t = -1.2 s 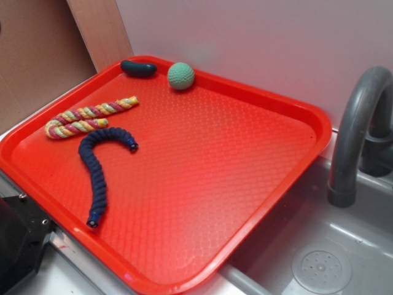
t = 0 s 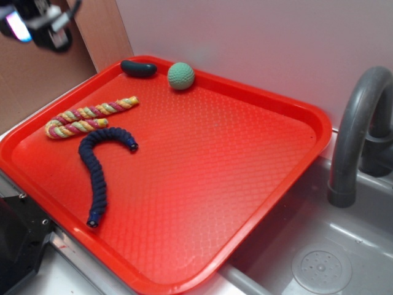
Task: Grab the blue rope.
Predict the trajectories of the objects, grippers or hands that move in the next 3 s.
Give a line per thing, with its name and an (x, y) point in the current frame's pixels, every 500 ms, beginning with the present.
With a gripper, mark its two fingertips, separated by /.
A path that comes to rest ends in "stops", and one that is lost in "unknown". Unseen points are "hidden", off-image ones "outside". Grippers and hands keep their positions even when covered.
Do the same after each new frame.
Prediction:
blue rope: (91, 159) (91, 159) (91, 159) (91, 159) (91, 149) (90, 124) (90, 100)
robot's right gripper: (24, 37)/(56, 45) (60, 97)/(84, 108) (67, 124)/(91, 138) (79, 141)/(103, 153) (85, 142)/(100, 149) (86, 140)/(97, 146) (93, 72)/(104, 79)

